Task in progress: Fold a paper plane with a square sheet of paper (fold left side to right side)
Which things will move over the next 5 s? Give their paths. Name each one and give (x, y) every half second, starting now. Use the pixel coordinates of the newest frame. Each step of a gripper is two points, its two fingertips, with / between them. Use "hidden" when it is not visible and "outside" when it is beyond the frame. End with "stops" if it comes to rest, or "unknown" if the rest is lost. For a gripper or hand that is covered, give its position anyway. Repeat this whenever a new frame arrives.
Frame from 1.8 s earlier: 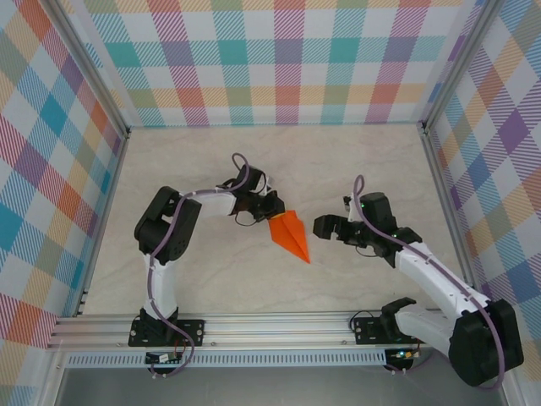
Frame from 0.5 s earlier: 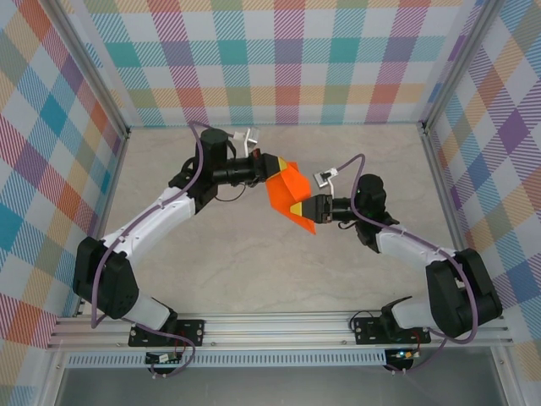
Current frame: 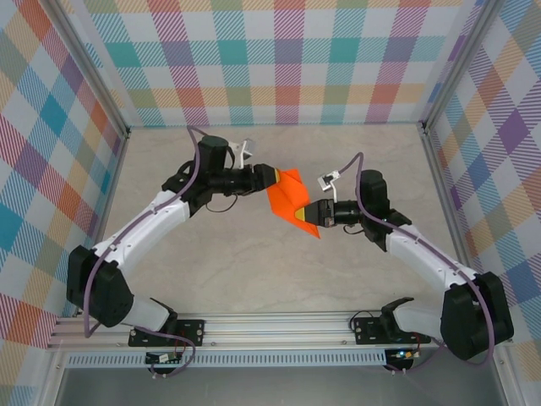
orange folded paper: (291, 200) (294, 209) (296, 217) (294, 226) (296, 230) (297, 230) (293, 233) (287, 238) (288, 238) stops
robot's left gripper: (269, 181)/(278, 178) (197, 184)/(216, 180) (154, 199)/(176, 189) (170, 202)/(197, 192) (225, 214)/(246, 203) (273, 217)/(287, 209) (288, 216)/(289, 215) (282, 219)/(282, 219) stops
robot's right gripper: (295, 215)/(296, 215) (297, 222)/(297, 222) (304, 220)/(304, 220) (297, 244)/(303, 226) (299, 247)/(325, 228) (317, 223)/(337, 226) (321, 225)/(337, 230) (306, 215)/(318, 218) (296, 219)/(301, 220) (297, 222)/(300, 222) (300, 224)/(300, 224)

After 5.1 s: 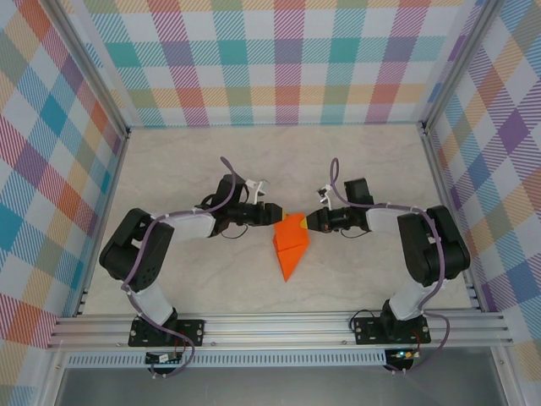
robot's left gripper: (278, 216)/(285, 215) (266, 216)/(279, 221) (280, 258)/(295, 268) (282, 255)/(297, 263) (284, 258)/(292, 263) (287, 259)/(290, 261) (282, 254)/(285, 255) (289, 251)/(290, 251) (294, 251)/(295, 251) stops
robot's right gripper: (301, 225)/(301, 225) (298, 226)/(298, 226) (301, 227)/(301, 227) (300, 228)/(300, 228) (300, 229)/(300, 229) (301, 224)/(308, 228) (323, 213)/(339, 220) (306, 233)/(322, 238) (299, 233)/(312, 238) (296, 236)/(307, 241) (291, 231)/(300, 236)

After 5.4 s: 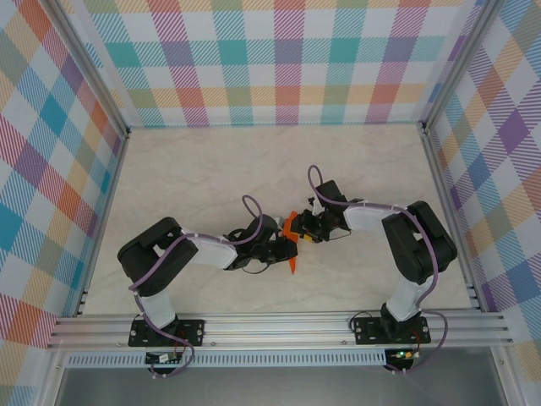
robot's left gripper: (293, 252)/(297, 251) (284, 250)/(295, 246) (273, 233)/(280, 229) (282, 233)/(286, 230) (286, 229)/(286, 229) stops
robot's right gripper: (291, 232)/(300, 237) (291, 232)/(300, 237) (291, 232)/(300, 237) (291, 232)/(300, 237) (291, 231)/(301, 236) (289, 212)/(304, 222) (283, 209)/(299, 221) (281, 210)/(299, 222) (281, 211)/(299, 222) (292, 217)/(296, 219) (291, 226)/(293, 228)

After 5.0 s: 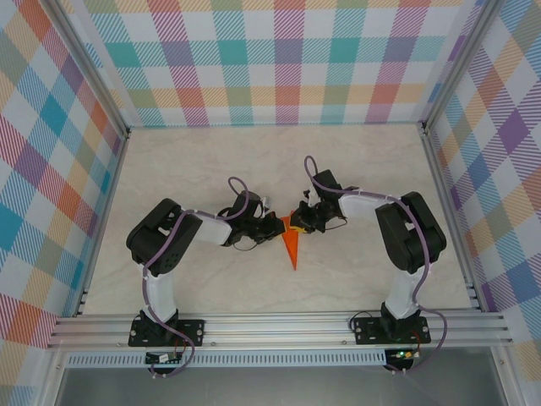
robot's left gripper: (285, 230)/(285, 230) (285, 230)/(285, 230) (284, 229)/(285, 228) (280, 230)/(284, 229) (297, 248)/(299, 247) (294, 252)/(296, 251) stops

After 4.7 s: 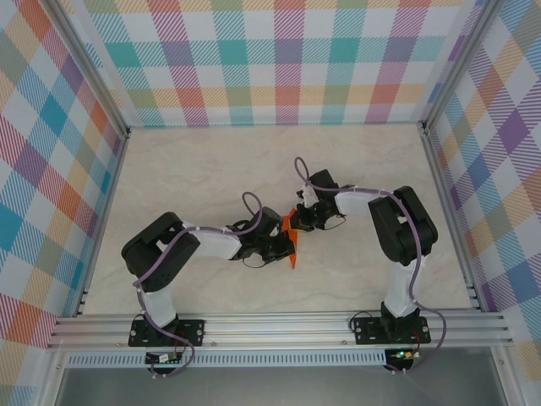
robot's left gripper: (293, 253)/(293, 253) (293, 253)/(293, 253) (293, 253)/(293, 253) (293, 253)/(293, 253) (292, 250)/(292, 250) (295, 259)/(295, 259) (295, 261)/(295, 261) (295, 262)/(295, 262) (295, 264)/(295, 264) (294, 275)/(294, 275) (294, 260)/(294, 260)
robot's right gripper: (291, 228)/(291, 228) (293, 211)/(293, 211) (301, 199)/(301, 199) (288, 227)/(288, 227) stops

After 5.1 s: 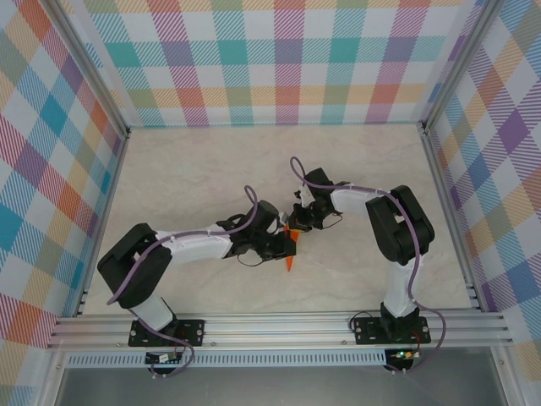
robot's left gripper: (296, 253)/(296, 253) (296, 261)/(296, 261) (295, 275)/(295, 275) (285, 258)/(288, 258) (239, 225)/(253, 224) (230, 222)/(247, 220) (222, 219)/(239, 217) (220, 220)/(240, 217) stops
robot's right gripper: (291, 229)/(291, 229) (291, 229)/(291, 229) (291, 229)/(291, 229) (287, 213)/(296, 214) (287, 219)/(307, 220) (295, 232)/(295, 232) (297, 234)/(297, 234) (309, 233)/(321, 235) (296, 251)/(310, 250) (292, 254)/(305, 253) (289, 255)/(299, 254)

